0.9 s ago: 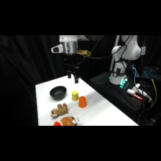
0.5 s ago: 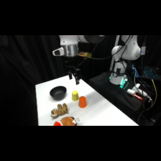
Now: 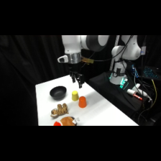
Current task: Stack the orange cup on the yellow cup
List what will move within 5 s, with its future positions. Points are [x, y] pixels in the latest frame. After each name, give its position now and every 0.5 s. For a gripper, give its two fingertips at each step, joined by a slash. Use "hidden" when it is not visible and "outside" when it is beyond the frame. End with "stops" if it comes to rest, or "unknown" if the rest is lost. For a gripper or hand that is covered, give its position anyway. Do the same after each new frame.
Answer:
orange cup: [83, 102] [83, 102] [83, 102] [83, 102] [83, 103] [83, 103] [81, 100] [78, 95] [76, 89] [74, 86] [74, 88]
gripper: [74, 82]/[81, 88] [75, 88]/[80, 94] [78, 91]/[83, 98] [80, 94]/[85, 100] [81, 98]/[87, 104] [82, 100]/[86, 105] [81, 96]/[86, 102] [79, 88]/[84, 94] [75, 84]/[79, 89] [73, 82]/[76, 87] [74, 84]/[76, 88]

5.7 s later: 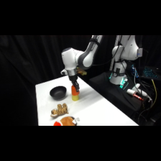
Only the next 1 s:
orange cup: [75, 90] [75, 92] [75, 95]

